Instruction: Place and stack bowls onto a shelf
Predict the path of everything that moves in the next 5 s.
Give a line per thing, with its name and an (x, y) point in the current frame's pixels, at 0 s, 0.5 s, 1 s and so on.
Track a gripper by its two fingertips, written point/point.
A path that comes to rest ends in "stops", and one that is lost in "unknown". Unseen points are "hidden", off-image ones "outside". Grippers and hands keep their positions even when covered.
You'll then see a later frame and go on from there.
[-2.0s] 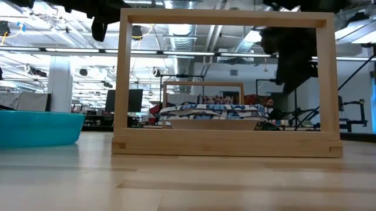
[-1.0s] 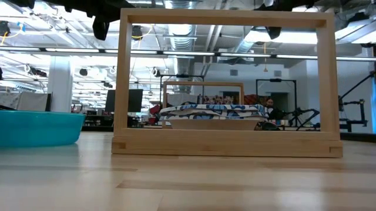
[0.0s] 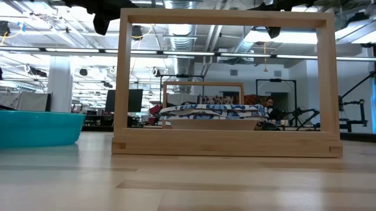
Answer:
teal bowl: (34, 128) (34, 128) (34, 128) (68, 104) (111, 75) (153, 62) (188, 81) (207, 96) (207, 102) (206, 106) (206, 111)
robot's left gripper: (139, 12)/(139, 10) (85, 80)/(78, 75) (73, 122)/(61, 121) (65, 131)/(62, 130) (108, 80)/(108, 80) (150, 62)/(150, 62) (189, 79)/(189, 79) (190, 91)/(190, 91) (190, 100)/(190, 100) (190, 100)/(193, 99) (193, 92)/(202, 89)
robot's right gripper: outside/(237, 14) outside/(236, 13) outside/(237, 15) outside/(237, 15) outside/(237, 15) outside outside outside stops

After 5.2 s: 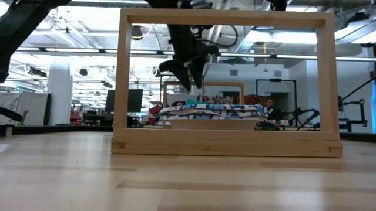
robot's left gripper: (191, 89)/(200, 87) (203, 73)/(203, 73) (194, 81)/(194, 81) (193, 90)/(193, 90) (190, 94)/(190, 94) (187, 99)/(187, 99) (186, 36)/(186, 36) outside outside outside outside
robot's right gripper: outside outside outside outside outside outside outside outside outside outside/(266, 15) outside

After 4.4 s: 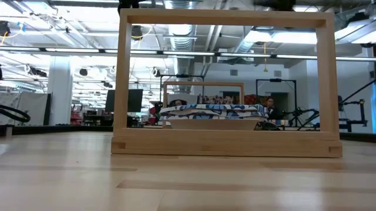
red bowl: hidden hidden hidden hidden hidden (311, 29) (221, 71) (211, 97) (205, 97) (204, 105) hidden
robot's left gripper: outside outside outside (162, 1)/(162, 1) (162, 5)/(162, 5) outside outside outside stops
robot's right gripper: outside outside outside outside outside (309, 36)/(309, 37) (234, 75)/(234, 75) (225, 101)/(226, 101) (220, 99)/(220, 99) (219, 103)/(222, 104) (218, 99)/(227, 103)

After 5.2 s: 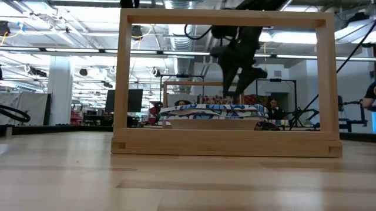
robot's left gripper: outside outside outside outside outside outside outside (159, 0)/outside (86, 63)/(71, 47) (18, 102)/outside outside
robot's right gripper: (222, 91)/(234, 96) (277, 88)/(284, 95) (255, 9)/(256, 31) outside/(248, 12) outside/(247, 11) outside/(246, 1) outside outside outside (250, 2)/(249, 5) (250, 4)/(250, 7)

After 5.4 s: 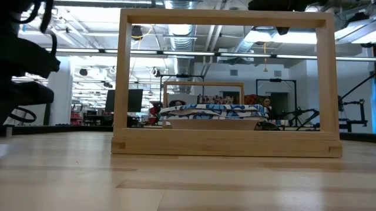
white bowl with blue patterned rim: hidden (1, 40) (105, 11) (192, 44) (216, 77) (219, 93) (218, 103) (216, 110) stops
robot's left gripper: outside outside (108, 6)/(108, 6) (191, 46)/(191, 46) (199, 82)/(199, 82) (202, 89)/(205, 87) (193, 75)/(201, 66) (174, 16)/(178, 3) outside outside outside
robot's right gripper: (251, 4)/(250, 8) (251, 5)/(250, 8) (250, 3)/(249, 6) outside outside outside stops

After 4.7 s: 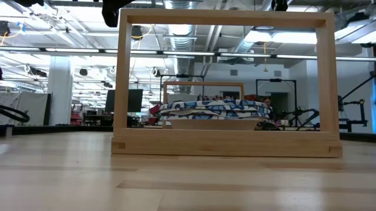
robot's left gripper: outside outside outside (97, 14)/(97, 14) (97, 41)/(97, 41) (97, 54)/(97, 54) (97, 54)/(97, 54) (97, 54)/(97, 54) (97, 54)/(97, 54) (97, 54)/(97, 54) (94, 50)/(94, 50)
robot's right gripper: outside outside outside outside outside outside (284, 9)/(284, 9) (297, 32)/(297, 32) (310, 49)/(309, 50) (314, 59)/(310, 62) (309, 34)/(305, 38)

